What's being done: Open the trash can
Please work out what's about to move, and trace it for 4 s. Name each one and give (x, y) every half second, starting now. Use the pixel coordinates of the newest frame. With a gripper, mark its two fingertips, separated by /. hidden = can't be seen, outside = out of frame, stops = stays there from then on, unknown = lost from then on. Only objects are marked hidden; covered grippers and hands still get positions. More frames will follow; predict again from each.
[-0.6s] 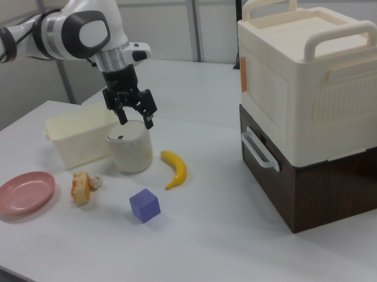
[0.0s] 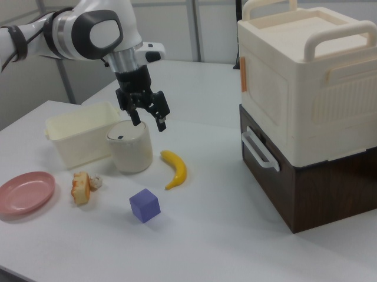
gripper: (163, 130)/(140, 125) (164, 129)/(141, 124) (165, 129)/(142, 125) (166, 133)/(142, 129) (140, 119)/(139, 118) (118, 124)/(118, 124) (120, 131)/(119, 131) (128, 119)/(118, 118) (146, 117)/(121, 112)

